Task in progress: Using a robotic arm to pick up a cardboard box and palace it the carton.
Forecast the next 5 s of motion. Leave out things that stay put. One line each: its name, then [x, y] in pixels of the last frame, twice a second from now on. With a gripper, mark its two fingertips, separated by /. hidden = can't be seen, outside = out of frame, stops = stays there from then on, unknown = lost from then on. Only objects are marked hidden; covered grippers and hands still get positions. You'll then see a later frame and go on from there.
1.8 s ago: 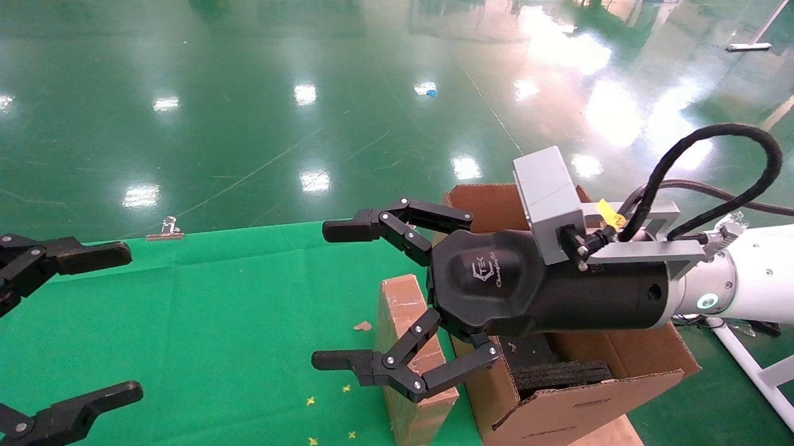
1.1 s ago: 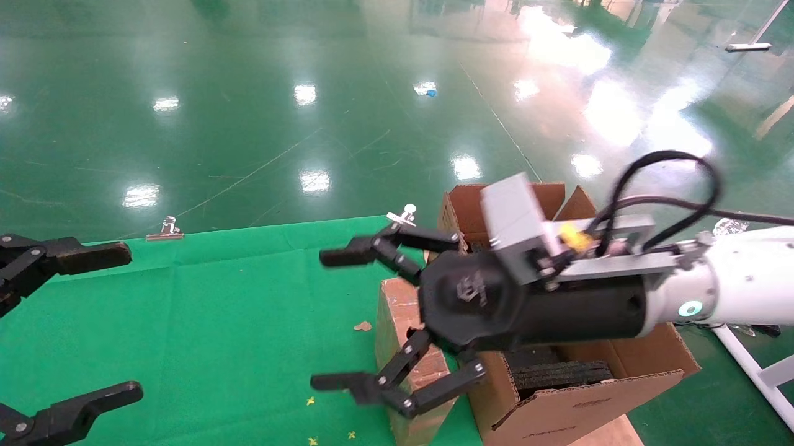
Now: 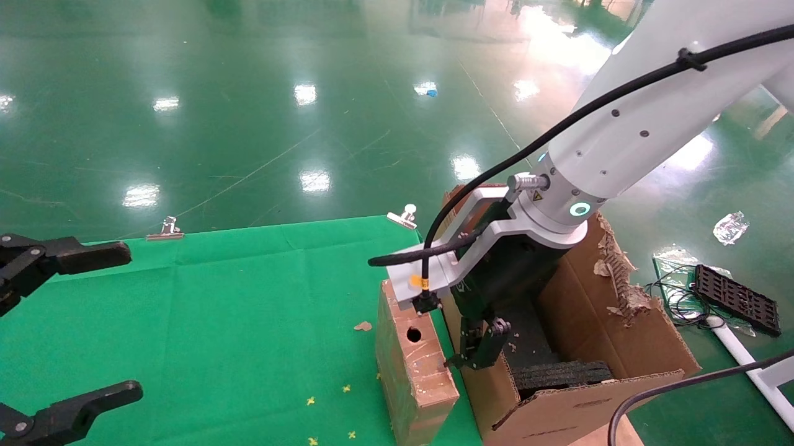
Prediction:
small brown cardboard box: [414, 362] [414, 362] [414, 362] [416, 362] [422, 360] [438, 351] [493, 309] [549, 267] [596, 242] [607, 282] [599, 291]
robot's left gripper: [62, 438]/[53, 309] [62, 438]/[53, 309] [62, 438]/[53, 309] [62, 438]/[53, 309] [64, 436]/[54, 310] [75, 418]/[66, 318] [87, 385]/[82, 339] [89, 366]/[88, 355] [89, 365]/[88, 356] [88, 379]/[84, 343] [78, 411]/[70, 322]
robot's right gripper: [433, 373]/[410, 313] [433, 364]/[423, 304] [401, 360]/[425, 318] [403, 373]/[430, 335] [417, 378]/[440, 341] [426, 372]/[442, 345] [425, 264]/[433, 253] [533, 161]/[541, 158] [593, 238]/[601, 236] [611, 273]/[620, 271] [596, 293]/[604, 291]

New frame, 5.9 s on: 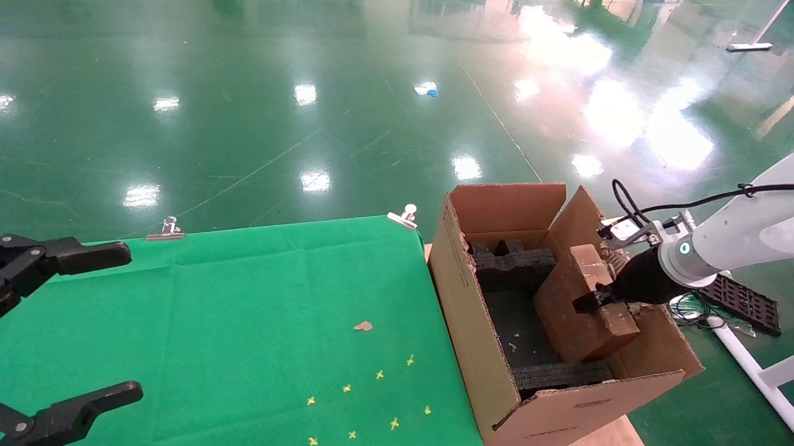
small brown cardboard box: [584, 308] [569, 321] [548, 337] stops
robot's right gripper: [586, 309]/[592, 307] [583, 303]/[597, 299] [572, 238]/[601, 229] [566, 156]/[602, 139] [473, 191]/[501, 168] [391, 236]/[412, 202] [342, 280]/[357, 226] [330, 344]/[335, 253] [332, 369]/[334, 265] [331, 362]/[334, 261] [331, 360]/[334, 261]

